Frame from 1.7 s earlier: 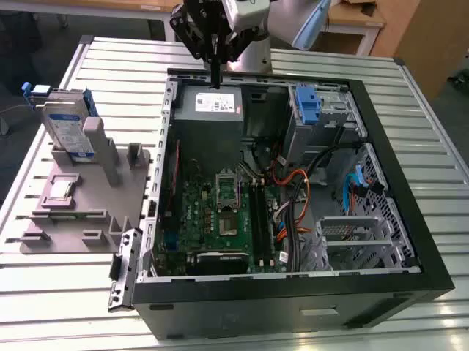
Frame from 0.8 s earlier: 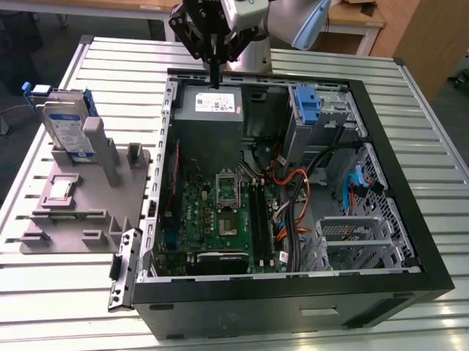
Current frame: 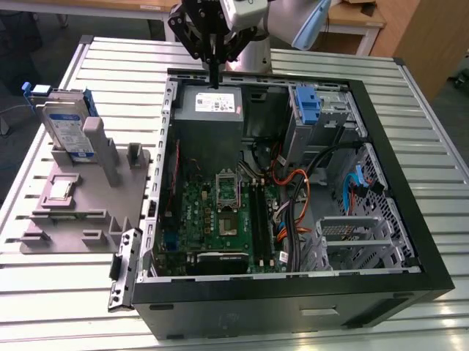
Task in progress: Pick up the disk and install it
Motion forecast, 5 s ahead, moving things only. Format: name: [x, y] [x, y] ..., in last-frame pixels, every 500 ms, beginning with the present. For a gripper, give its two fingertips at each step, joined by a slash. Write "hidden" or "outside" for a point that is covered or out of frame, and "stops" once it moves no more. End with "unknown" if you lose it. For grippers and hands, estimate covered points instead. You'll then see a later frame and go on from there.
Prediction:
black robot gripper: [213, 88]/[216, 88] [211, 88]/[215, 88] [210, 88]/[214, 88] [208, 88]/[212, 88] [206, 88]/[210, 88] [205, 88]/[209, 88] [204, 88]/[209, 88] [203, 88]/[207, 88] [202, 88]/[205, 88] stops

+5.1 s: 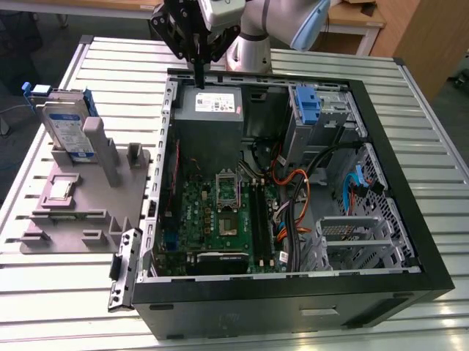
black robot gripper: [198, 88]/[202, 88] [195, 88]/[199, 88] [192, 88]/[197, 88] [190, 87]/[194, 87] [189, 87]/[193, 87] [188, 87]/[192, 87] [183, 87]/[187, 87] [177, 87]/[182, 87] [171, 87]/[175, 87] [161, 88]/[166, 88] [152, 88]/[157, 88]

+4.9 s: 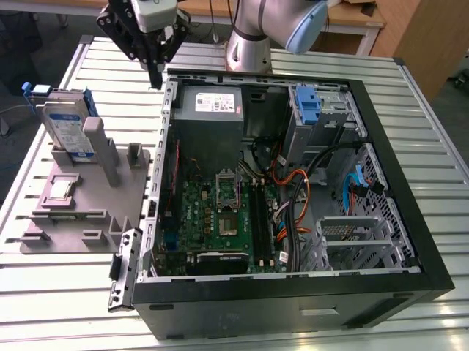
black robot gripper: [154, 88]/[159, 88] [145, 88]/[149, 88] [136, 89]/[141, 89] [127, 89]/[132, 89] [119, 89]/[125, 89] [109, 90]/[114, 90] [99, 90]/[104, 90] [91, 90]/[96, 90] [84, 91]/[89, 91] [81, 91]/[86, 91] [78, 91]/[83, 91]

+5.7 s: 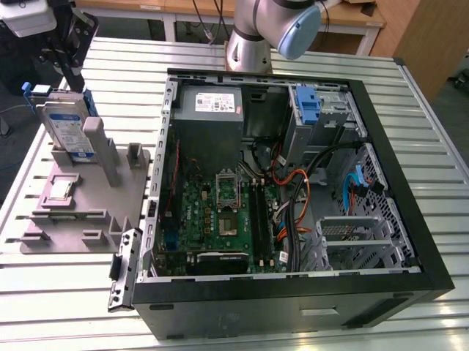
black robot gripper: [75, 91]/[80, 91] [70, 93]/[75, 93] [68, 93]/[74, 93] [67, 94]/[72, 94] [65, 96]/[70, 96] stops

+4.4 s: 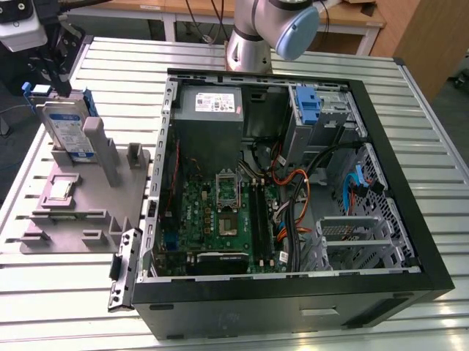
black robot gripper: [62, 96]/[67, 96] [63, 94]/[68, 94] [62, 92]/[67, 92] [61, 90]/[66, 90] [57, 90]/[62, 90] [55, 91]/[60, 91] stops

